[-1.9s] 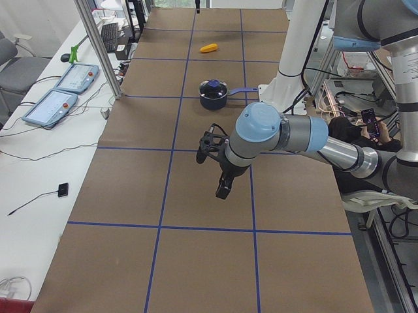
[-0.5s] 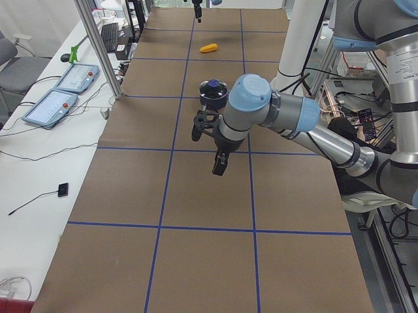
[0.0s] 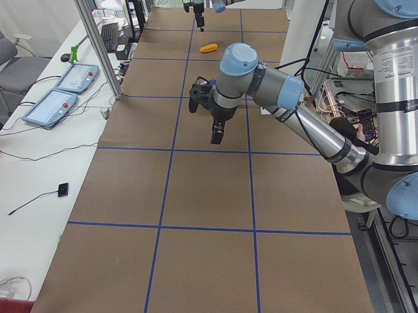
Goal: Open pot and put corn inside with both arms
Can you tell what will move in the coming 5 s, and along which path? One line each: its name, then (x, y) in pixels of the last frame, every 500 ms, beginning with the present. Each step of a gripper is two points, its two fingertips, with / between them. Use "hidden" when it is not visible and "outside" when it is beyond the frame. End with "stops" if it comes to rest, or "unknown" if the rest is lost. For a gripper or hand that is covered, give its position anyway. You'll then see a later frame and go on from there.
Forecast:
yellow corn cob: (209, 48) (209, 48) (209, 48) (209, 48) (209, 48) (208, 48) (202, 45) (198, 43) (196, 41) stops
robot's left gripper: (212, 133)/(214, 112) (212, 115)/(212, 96) (215, 107)/(214, 90) (217, 101)/(215, 85) (218, 101)/(216, 85) (220, 100)/(218, 84) (219, 90)/(216, 76) (214, 84)/(211, 72) (212, 84)/(209, 72) (211, 84)/(208, 73) (212, 87)/(209, 76)
robot's right gripper: (204, 37)/(200, 32) (208, 44)/(204, 39) (211, 51)/(206, 45) (211, 53)/(206, 47) (210, 53)/(208, 51) (210, 53)/(208, 51) (202, 50)/(201, 48) (197, 45)/(196, 43) stops

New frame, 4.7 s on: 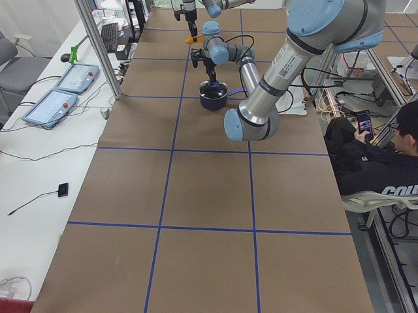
yellow corn cob: (195, 40) (195, 40) (195, 40) (195, 40) (194, 40) (194, 42) (194, 46) (197, 53) (204, 67) (207, 76) (209, 85)
glass lid with blue knob: (214, 88) (214, 88) (214, 88) (214, 87) (215, 88) (217, 101) (218, 115) (214, 135) (208, 156) (208, 162) (207, 168)
robot's left gripper: (212, 86)/(208, 75) (213, 88)/(210, 78) (215, 90)/(212, 80) (214, 89)/(212, 83) (217, 86)/(215, 79) (220, 96)/(220, 89) (218, 119)/(219, 111) (211, 144)/(214, 135) (206, 161)/(209, 151) (206, 169)/(209, 159) (206, 170)/(209, 160)
robot's right gripper: (195, 43)/(194, 41) (195, 43)/(194, 41) (195, 43)/(193, 41) (195, 43)/(193, 41) (194, 43)/(192, 41) (192, 44)/(191, 42) (193, 49)/(192, 47) (197, 60)/(197, 58) (202, 71)/(202, 68) (207, 82)/(207, 79) (208, 92)/(207, 88)

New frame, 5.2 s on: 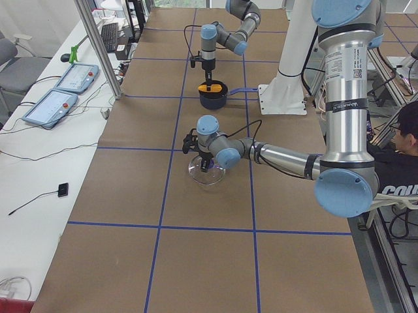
robot's left gripper: (206, 171)/(209, 161) (205, 173)/(208, 163) (205, 176)/(208, 166) (205, 177)/(207, 167) (204, 178)/(208, 163) (204, 173)/(208, 156) (204, 183)/(210, 164) (201, 205)/(209, 184) (199, 221)/(209, 200) (198, 223)/(208, 201) (195, 223)/(206, 201)
robot's right gripper: (208, 92)/(207, 89) (206, 88)/(205, 82) (202, 83)/(201, 77) (202, 82)/(201, 76) (201, 81)/(200, 75) (198, 74)/(197, 68) (191, 58)/(189, 53) (187, 38)/(184, 33) (187, 24)/(185, 19) (191, 21)/(189, 16) (190, 21)/(188, 16)

